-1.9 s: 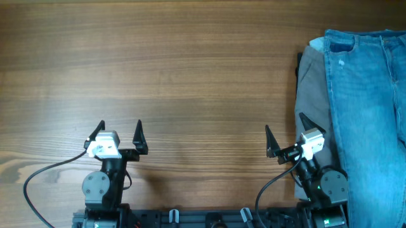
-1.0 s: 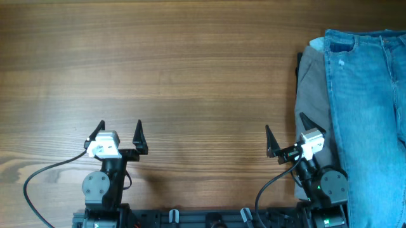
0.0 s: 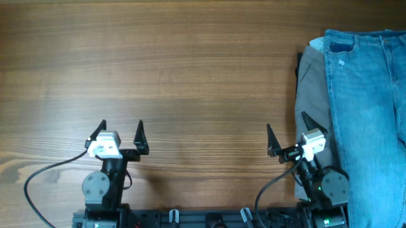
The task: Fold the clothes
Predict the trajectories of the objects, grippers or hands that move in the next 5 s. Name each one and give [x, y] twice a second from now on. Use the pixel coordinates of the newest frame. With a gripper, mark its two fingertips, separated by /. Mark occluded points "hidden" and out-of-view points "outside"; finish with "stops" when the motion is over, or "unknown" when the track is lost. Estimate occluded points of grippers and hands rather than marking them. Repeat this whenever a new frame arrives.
blue denim jeans: [372, 130] [372, 130] [372, 130] [372, 130] [372, 130] [349, 130] [291, 131] [242, 131] [240, 131] [240, 131] [220, 131]
robot's left gripper: [106, 120]/[139, 121] [101, 105]/[138, 109] [115, 84]/[148, 82] [117, 82]/[150, 80] [118, 82]/[150, 80] [118, 82]/[150, 80] [57, 63]/[91, 54] [1, 73]/[47, 56] [116, 57]/[131, 54] [148, 71]/[164, 69] [141, 67]/[141, 67]
robot's right gripper: [268, 124]/[301, 112] [270, 119]/[304, 103] [249, 89]/[277, 90] [325, 38]/[352, 51] [320, 69]/[336, 74] [336, 71]/[337, 72] [349, 2]/[349, 2] [138, 114]/[162, 91] [268, 44]/[301, 48] [268, 62]/[300, 68] [266, 64]/[296, 70]

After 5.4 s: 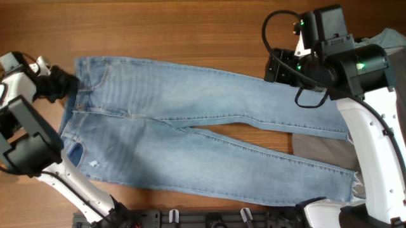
blue denim jeans: [193, 130] [192, 130] [174, 128] [124, 124] [124, 124] [127, 122] [140, 119] [145, 118] stops
robot's left gripper: [75, 84]/[79, 79] [148, 79]/[150, 78] [125, 75]/[126, 75] [70, 86]/[77, 78] [119, 77]/[130, 73] [93, 62]/[114, 57] [55, 98]/[78, 83] [3, 184]/[6, 163] [31, 184]/[35, 166] [32, 188]/[36, 170] [25, 190]/[29, 176]
robot's right gripper: [267, 68]/[297, 74] [267, 69]/[297, 75] [267, 71]/[298, 78] [259, 64]/[279, 68] [228, 47]/[229, 47] [240, 62]/[240, 62] [254, 53]/[267, 55] [267, 75]/[286, 77] [261, 121]/[279, 125] [260, 127]/[277, 132] [262, 127]/[281, 134]

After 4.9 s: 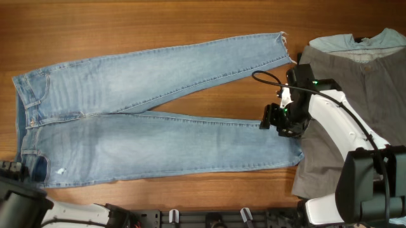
blue denim jeans: [145, 118] [145, 118] [145, 118] [145, 118] [144, 116] [144, 112] [143, 108] [139, 105] [132, 103] stops
robot's left gripper: [24, 189]/[28, 177] [28, 179]/[28, 178] [28, 178]/[28, 178] [27, 178]/[28, 178] [27, 178]/[27, 177] [27, 178]/[27, 177] [18, 171]/[18, 171] outside outside [1, 121]/[1, 119] outside/[8, 107]
robot's right gripper: [261, 127]/[279, 134] [272, 137]/[295, 147] [279, 156]/[289, 162] [271, 155]/[286, 164] [266, 168]/[282, 181] [272, 161]/[275, 164] [284, 125]/[285, 125] [296, 84]/[296, 84] [267, 61]/[267, 61] [257, 47]/[280, 57] [259, 66]/[283, 75]

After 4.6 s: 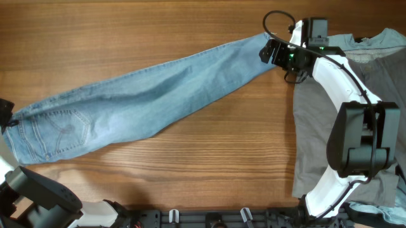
blue denim jeans: [133, 103] [134, 102] [136, 101] [139, 99] [204, 79] [211, 77] [200, 81] [193, 84] stops
robot's left gripper: outside [2, 130]/[16, 104] [71, 130]/[74, 125] [71, 132]/[75, 126] [49, 120]/[60, 104] [49, 121]/[62, 103] [50, 121]/[62, 102] [92, 96]/[99, 89] [126, 108]/[136, 104] [123, 107]/[137, 100] [114, 108]/[135, 96]
robot's right gripper: [260, 54]/[283, 63] [259, 65]/[283, 73] [261, 55]/[284, 59] [265, 58]/[265, 59] outside [180, 62]/[181, 62] [137, 97]/[153, 87] [221, 72]/[238, 71] [251, 101]/[255, 102] [250, 56]/[252, 56] [244, 85]/[247, 86]

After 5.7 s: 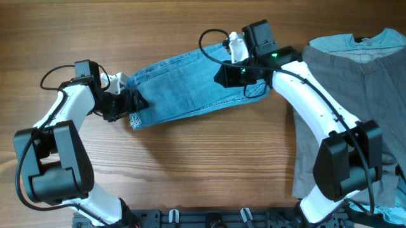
blue denim jeans: [195, 84] [195, 84] [195, 83] [184, 82] [137, 79] [147, 74] [152, 83] [154, 88] [156, 87] [175, 83] [186, 83]
robot's left gripper: [130, 112]/[147, 105] [117, 112]/[137, 98] [131, 109]/[148, 100] [141, 115]/[141, 115] [86, 78]/[87, 78] [100, 78]/[101, 78] [114, 99]/[115, 99] [98, 96]/[99, 96] [102, 94]/[103, 94] [147, 69]/[148, 69] [156, 69]/[157, 69]
robot's right gripper: [215, 80]/[216, 79] [174, 110]/[175, 110] [175, 110]/[177, 110] [175, 113]/[177, 113] [205, 75]/[208, 75] [200, 59]/[201, 59] [189, 68]/[189, 68] [213, 95]/[213, 95] [167, 77]/[168, 77] [169, 103]/[170, 103] [202, 72]/[203, 72]

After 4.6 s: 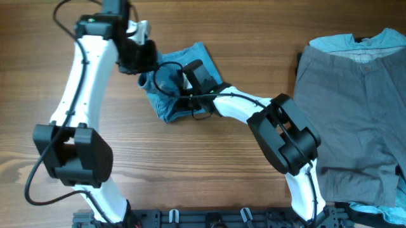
blue denim jeans: [181, 82] [187, 83] [192, 84] [194, 86] [197, 84] [200, 86] [203, 87] [203, 88] [212, 93] [210, 95] [192, 92]
robot's left gripper: [156, 67]/[157, 67] [159, 71]/[160, 71] [175, 72]/[176, 72] [171, 75]/[200, 74] [157, 62]/[158, 62] [167, 89]/[181, 88] [173, 104]/[178, 103] [144, 79]/[173, 75] [173, 98]/[179, 98] [187, 114]/[187, 114] [139, 68]/[157, 64]
robot's right gripper: [170, 103]/[170, 103] [211, 73]/[211, 73] [220, 98]/[220, 98] [221, 98]/[229, 101] [218, 62]/[222, 62] [219, 99]/[221, 100] [221, 40]/[224, 39] [205, 78]/[206, 78] [218, 82]/[220, 82] [225, 69]/[227, 69] [206, 96]/[206, 96]

